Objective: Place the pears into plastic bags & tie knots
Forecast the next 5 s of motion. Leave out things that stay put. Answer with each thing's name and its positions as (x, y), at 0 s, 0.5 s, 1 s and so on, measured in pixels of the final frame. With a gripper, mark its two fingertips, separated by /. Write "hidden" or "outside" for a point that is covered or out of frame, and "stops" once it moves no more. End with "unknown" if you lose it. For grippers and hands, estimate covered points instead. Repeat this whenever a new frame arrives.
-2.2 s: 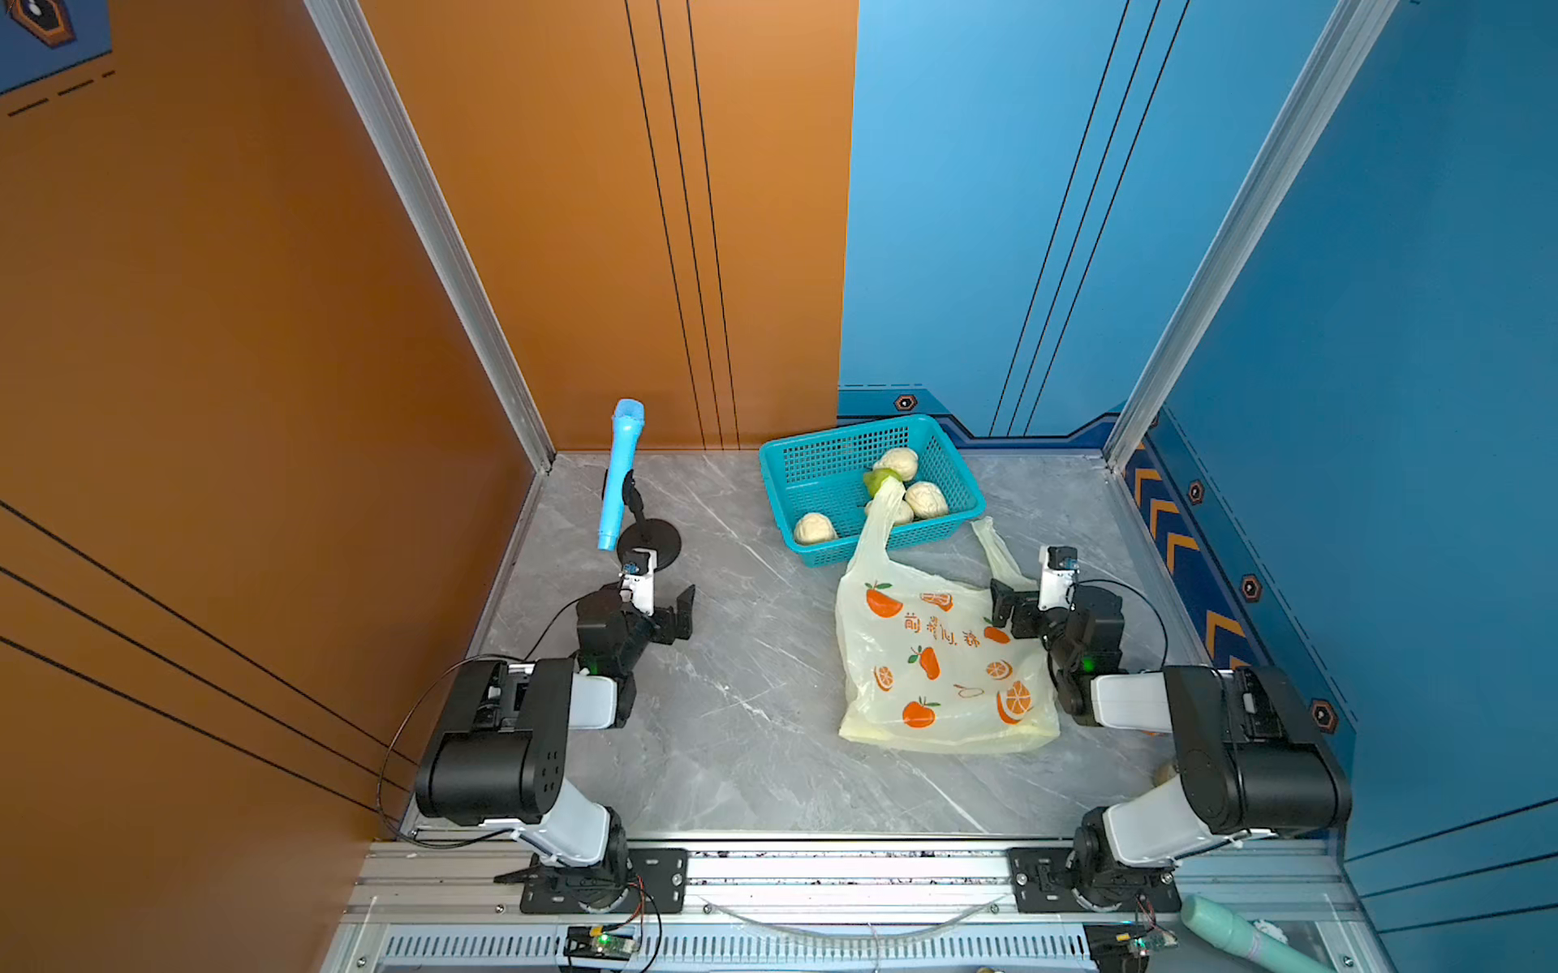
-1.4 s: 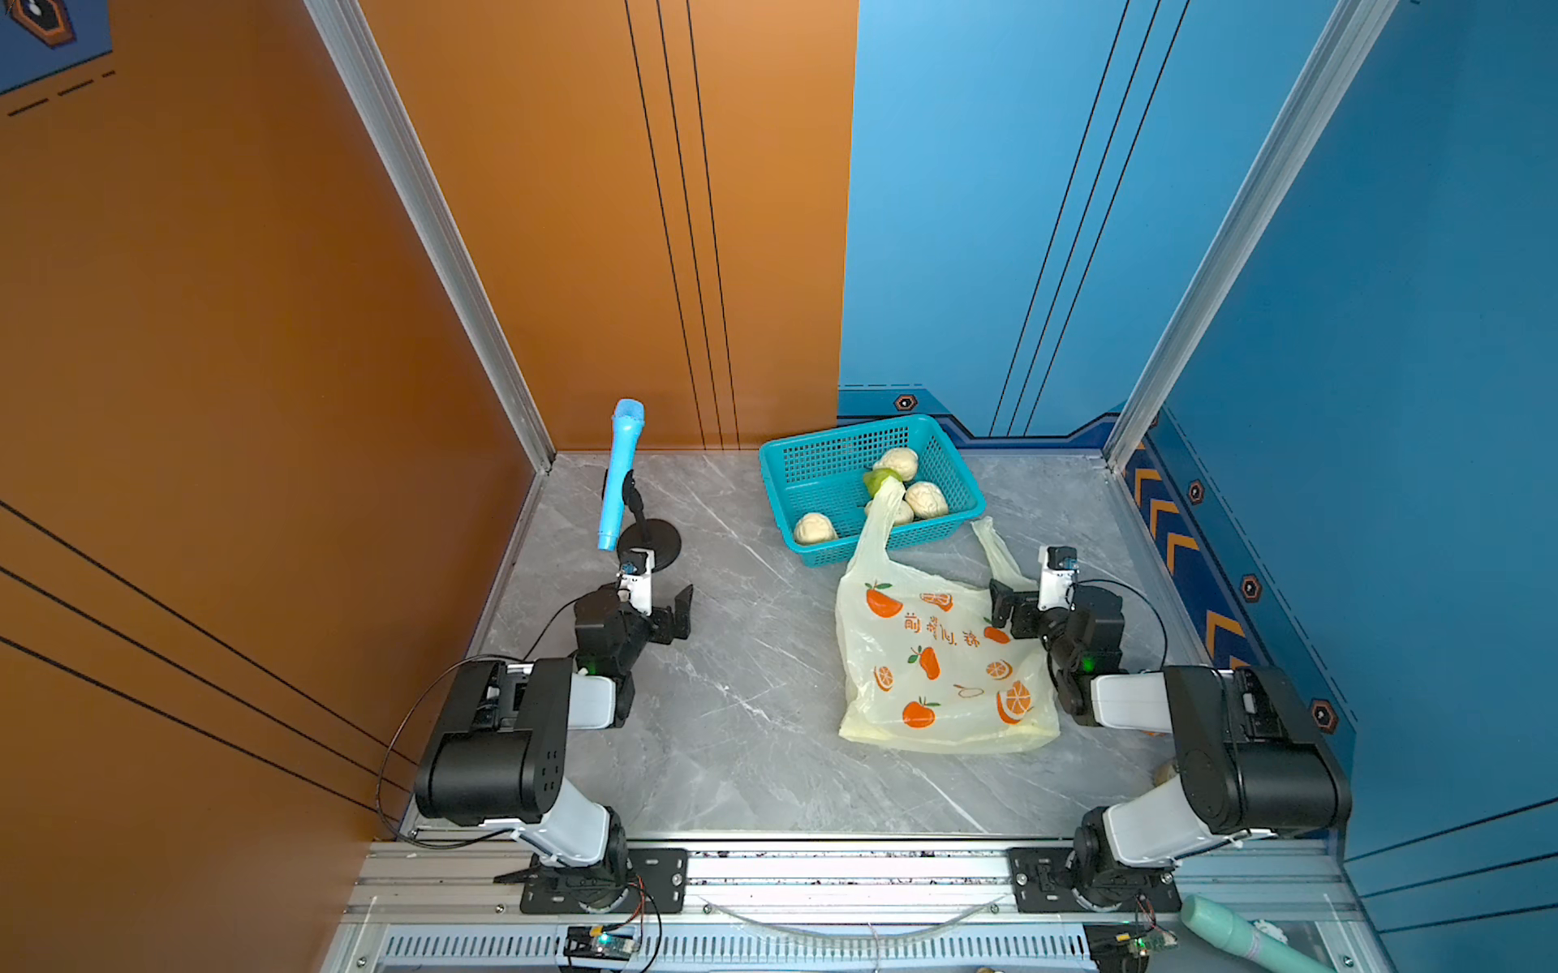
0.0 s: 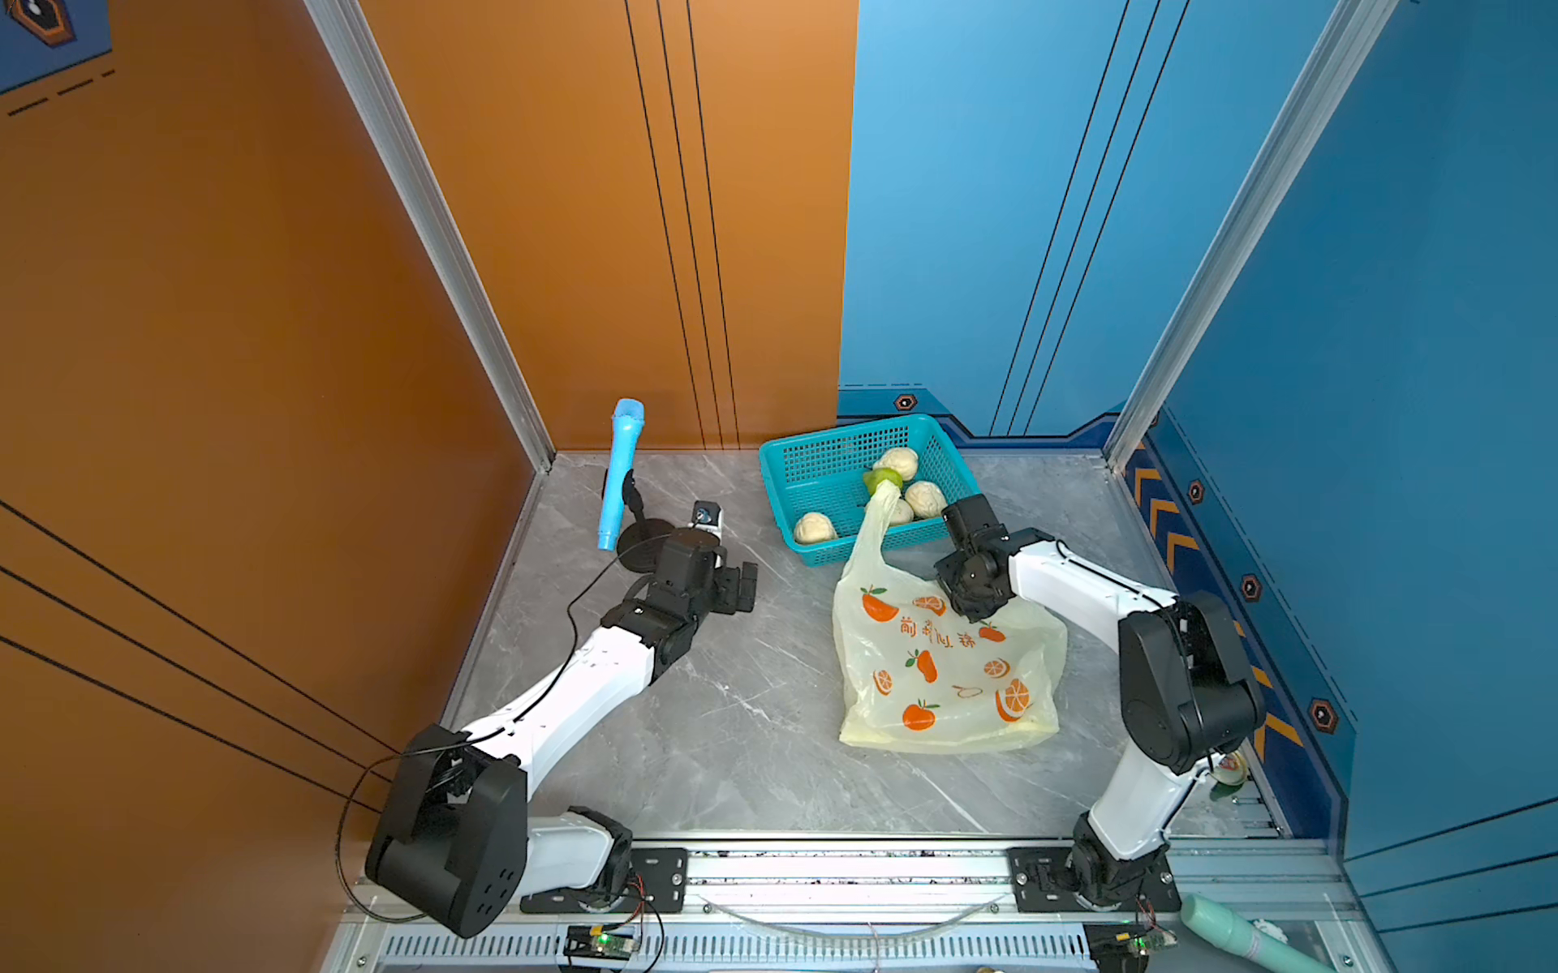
plastic bag with orange fruit print: (942, 649) (937, 649) (937, 649) (907, 644) (867, 639) (829, 645) (830, 655) (830, 640) (818, 624) (809, 630) (808, 632)
robot's left gripper: (686, 559)/(748, 567) (692, 539)/(753, 547) (691, 540)/(753, 547) (658, 539)/(717, 533) (633, 541)/(681, 519) (669, 595)/(707, 570) (740, 617)/(768, 604) (750, 639)/(759, 636) (748, 585)/(749, 584) (736, 610)/(737, 610) (732, 605)/(733, 605)
robot's right gripper: (950, 589)/(957, 600) (947, 573)/(958, 591) (932, 575)/(941, 591) (930, 563)/(931, 564) (869, 575)/(870, 576) (838, 588)/(839, 588) (852, 590)/(853, 589) (854, 588)/(854, 588) (894, 563)/(894, 564) (888, 584)/(890, 584) (913, 502)/(944, 511)

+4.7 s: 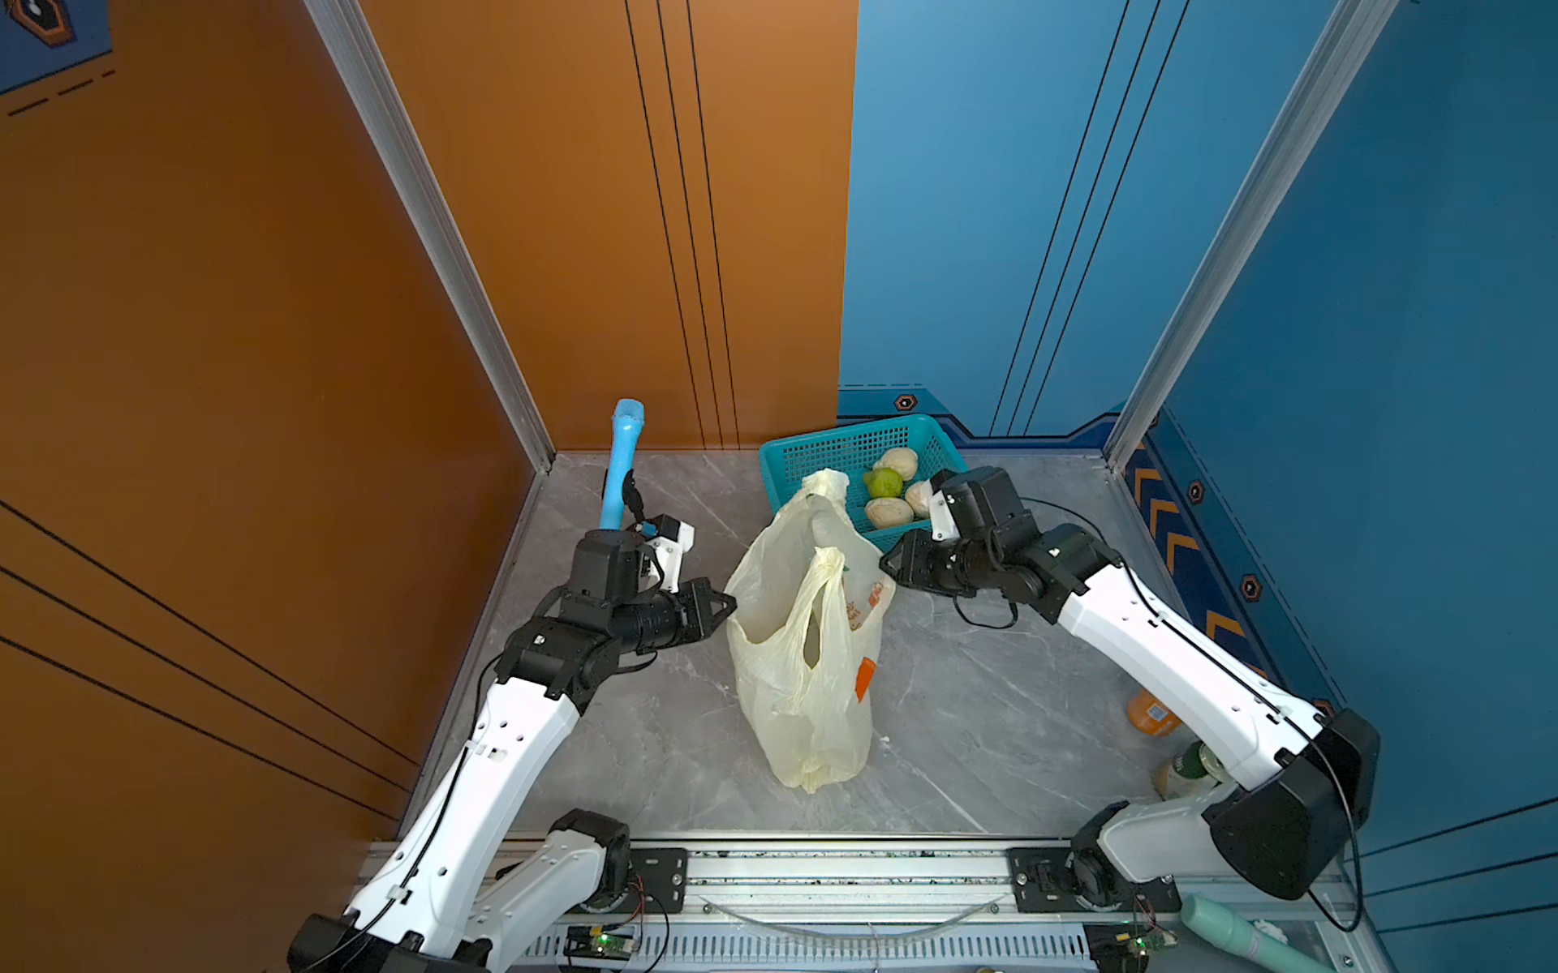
teal plastic basket: (872, 486) (872, 486) (876, 486) (910, 509) (924, 549) (925, 554) (920, 557) (957, 528) stops
pale yellow pear: (891, 511) (891, 511) (891, 515) (921, 538) (895, 590) (887, 594) (893, 587) (953, 557) (929, 484) (864, 569) (803, 594)
pale yellow pear: hidden hidden hidden hidden hidden hidden (828, 542) (885, 522) (893, 519) hidden (893, 518)
green pear: (884, 484) (884, 484) (888, 486) (927, 511) (930, 561) (928, 567) (932, 567) (987, 537) (991, 535) hidden (991, 535)
pale yellow pear: (925, 499) (925, 499) (930, 501) (962, 535) (939, 608) (939, 615) (935, 620) (1005, 582) (1002, 581) hidden hidden
pale yellow pear: (898, 465) (898, 465) (903, 467) (951, 499) (968, 572) (967, 574) (966, 579) (1021, 547) (1029, 545) hidden (1030, 545)
robot's right gripper: (882, 564)/(902, 569) (920, 479)/(951, 488) (929, 494)/(956, 502) (957, 552)/(987, 559) (881, 557)/(911, 559) (867, 591)/(908, 581) (876, 593)/(904, 588) (939, 554)/(967, 560) (913, 489)/(943, 495) (862, 582)/(894, 580) (777, 628)/(810, 622)

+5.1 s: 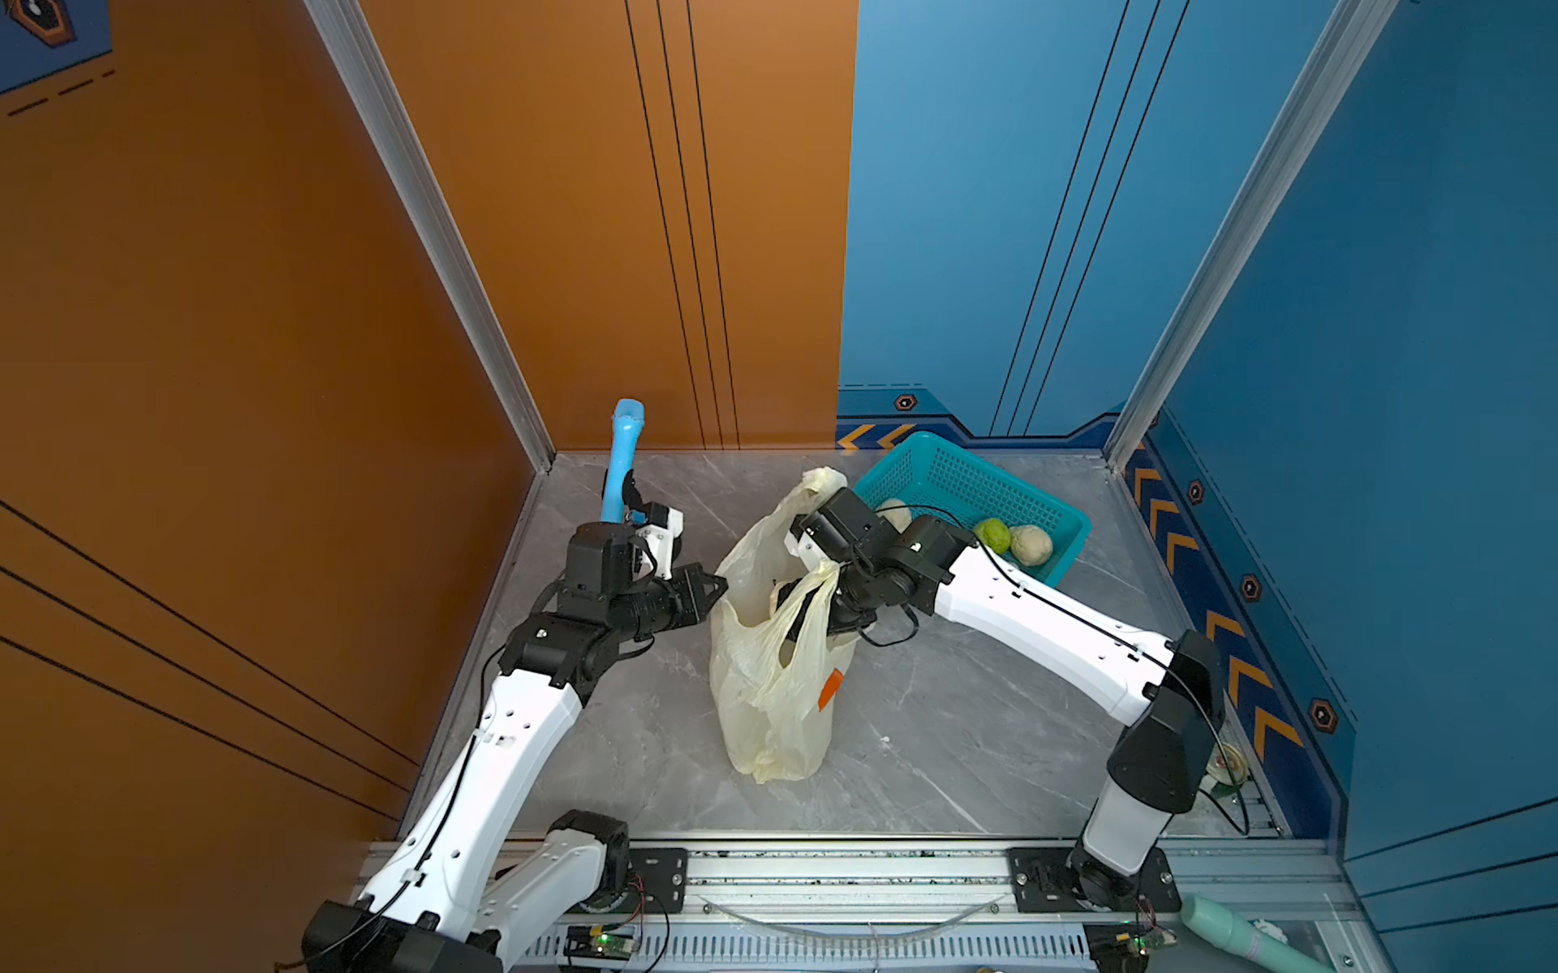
pale yellow pear: (893, 518) (893, 518) (893, 518) (893, 518) (894, 518) (898, 518) (903, 504) (899, 519) (842, 608) hidden hidden
robot's right gripper: (774, 630)/(811, 623) (797, 580)/(833, 577) (761, 624)/(804, 618) (848, 527)/(889, 532) (895, 513)/(935, 521) (878, 523)/(910, 531) (889, 502)/(918, 509) (885, 539)/(917, 541) (826, 618)/(860, 613) (764, 585)/(808, 584) (780, 554)/(823, 553)

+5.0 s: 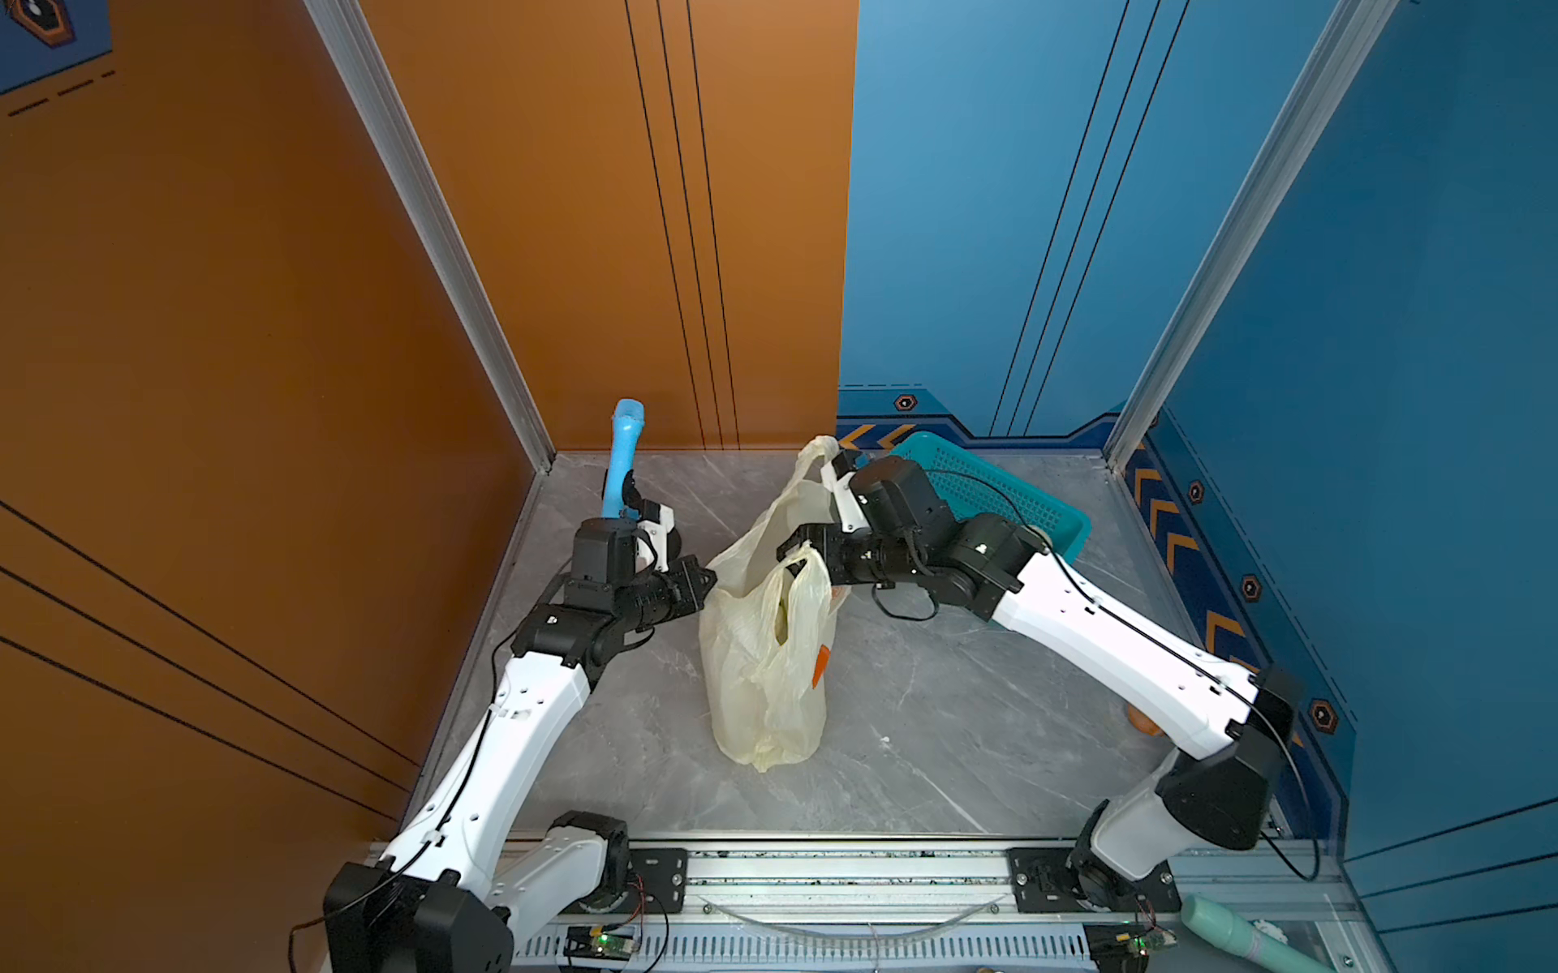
plastic bag with orange fruit print: (772, 618) (777, 620) (777, 620) (778, 619) (779, 618) (778, 618) (776, 618) (763, 626) (747, 645) stops
green pear: hidden hidden hidden (984, 534) (982, 531) (951, 529) (871, 537) (820, 572) hidden hidden hidden
robot's right gripper: (780, 554)/(823, 553) (930, 524)/(973, 535) (972, 547)/(1018, 553) (963, 541)/(1003, 541) (965, 535)/(998, 534) (958, 508)/(989, 510) (860, 547)/(888, 548) (754, 622)/(782, 617) (734, 642)/(772, 634) (883, 533)/(919, 540) (980, 561)/(1023, 570)

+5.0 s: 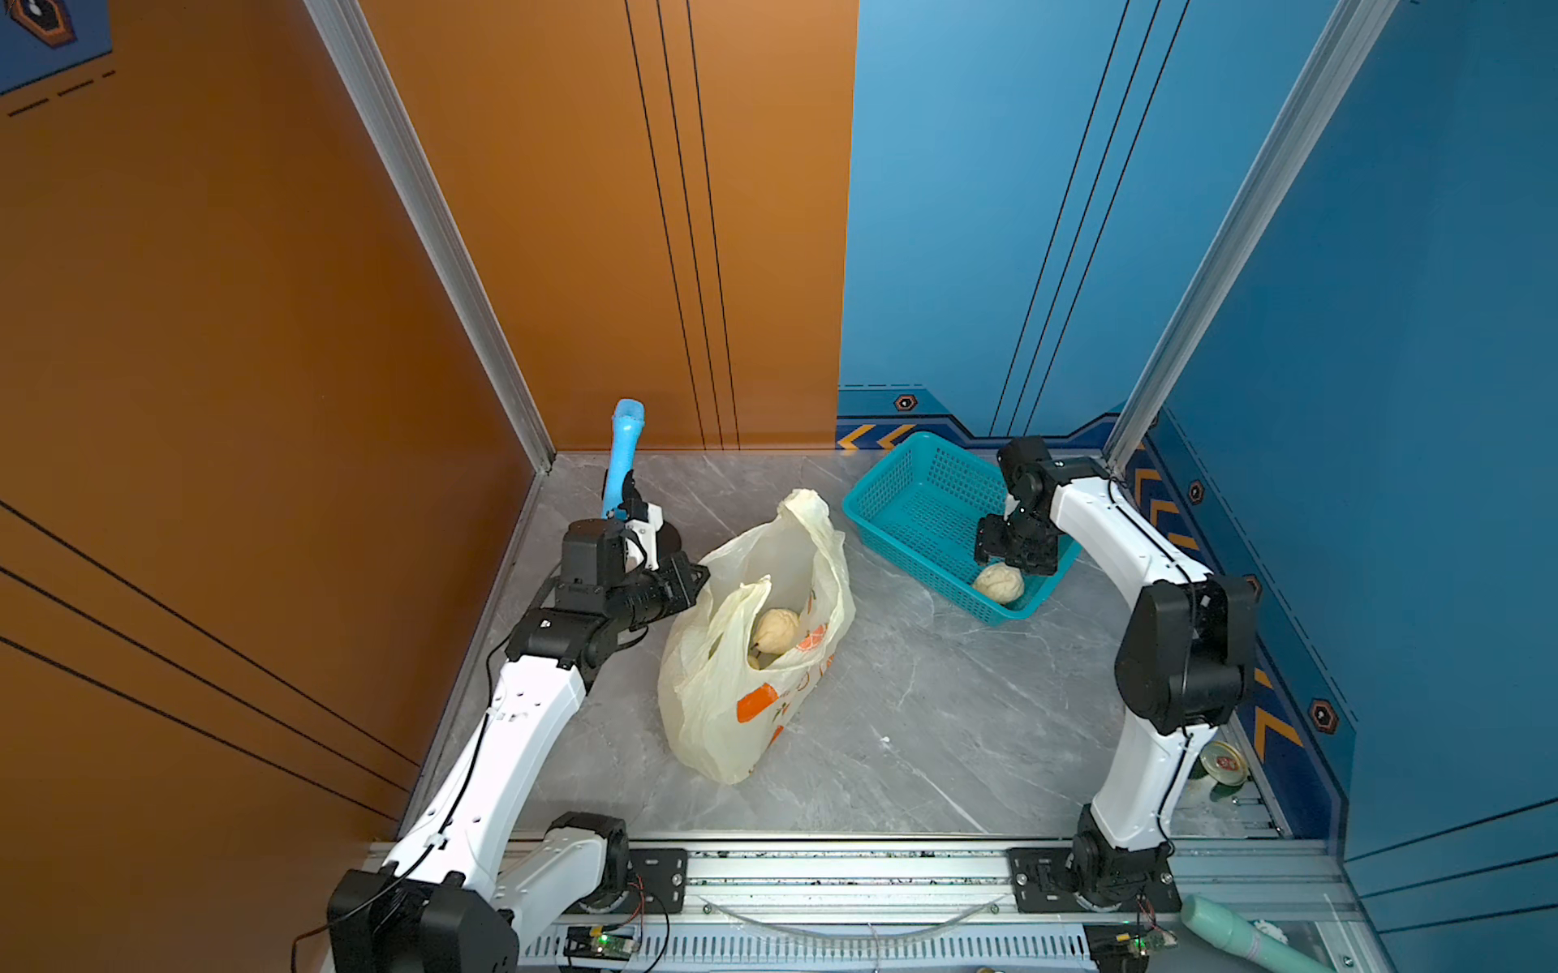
pale yellow pear: (1001, 581) (991, 580) (983, 577) (982, 577) (975, 573) (907, 572) (808, 607) (781, 632) (790, 648) stops
robot's right gripper: (980, 561)/(1023, 570) (974, 572)/(1015, 580) (976, 557)/(1003, 565) (964, 567)/(1010, 582) (958, 561)/(992, 575) (932, 518)/(968, 530) (798, 598)/(837, 596) (758, 606)/(803, 601) (798, 561)/(846, 560) (950, 498)/(996, 512) (1000, 524)/(1045, 536)

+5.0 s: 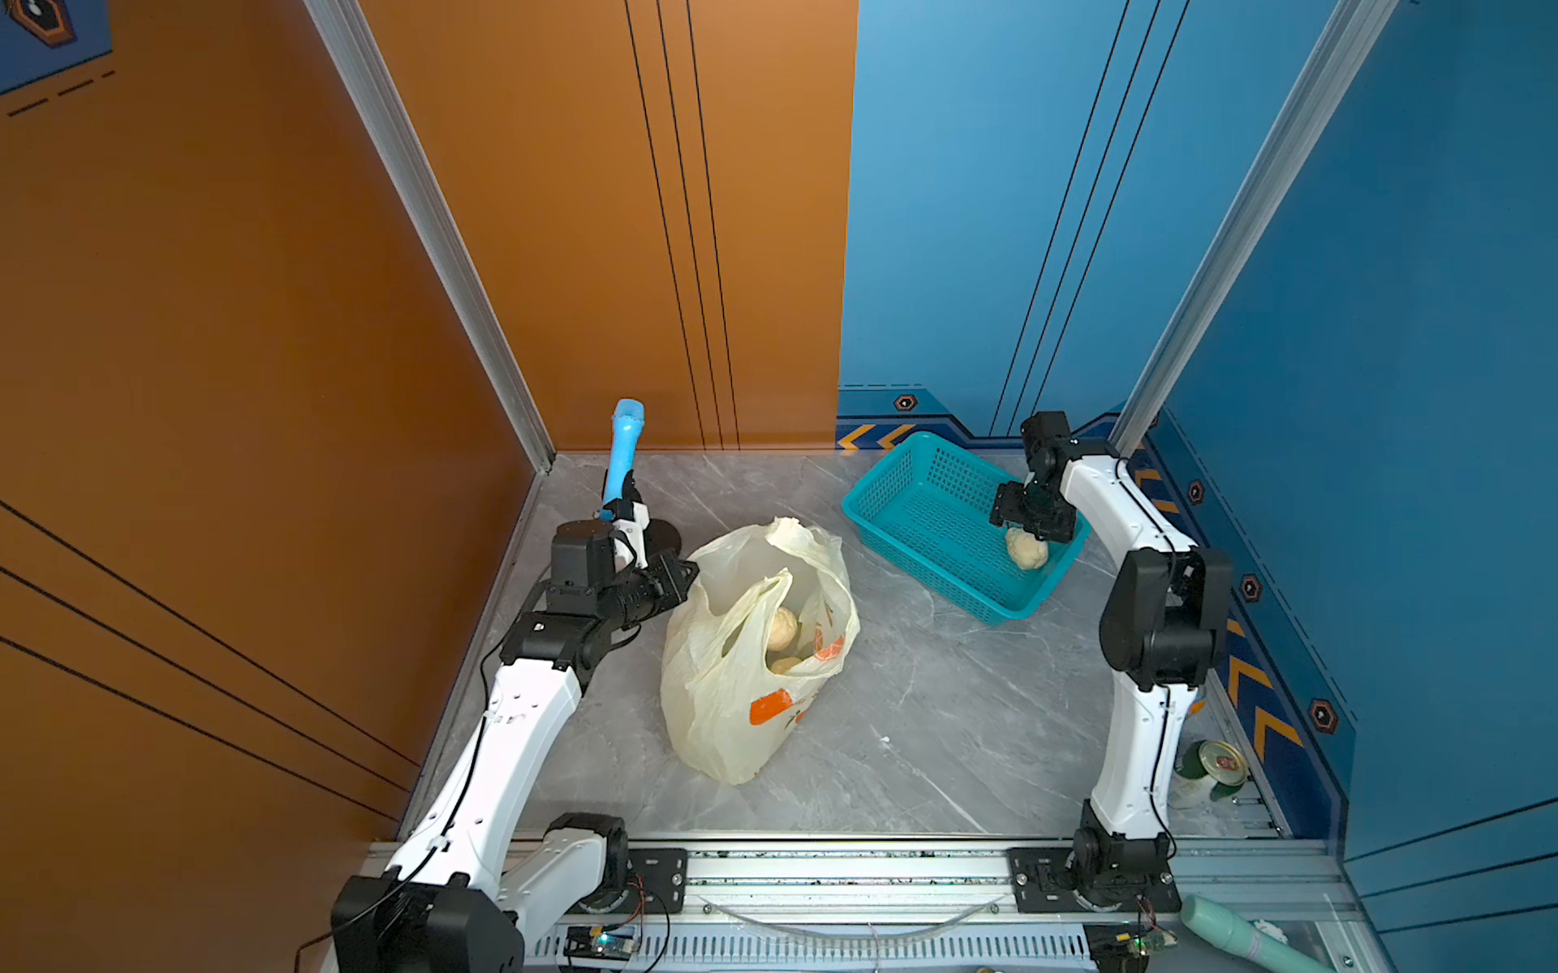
pale yellow pear: (1027, 550) (1020, 550) (986, 547) (904, 560) (797, 608) (781, 626) stops
robot's left gripper: (695, 568)/(696, 568) (698, 565)/(699, 564) (699, 564)/(700, 564) (700, 565)/(701, 565) (701, 567)/(702, 566) (699, 567)/(701, 566) (699, 567)/(700, 566) (694, 561)/(703, 556) (717, 551)/(756, 573) (747, 572)/(748, 573) (742, 573)/(743, 573)
robot's right gripper: (999, 523)/(1044, 535) (1003, 541)/(1039, 546) (987, 508)/(1015, 513) (881, 549)/(907, 553) (777, 569)/(803, 571) (769, 575)/(808, 575) (774, 564)/(797, 562) (765, 579)/(768, 578) (753, 558)/(756, 558) (761, 548)/(781, 545) (779, 519)/(806, 508)

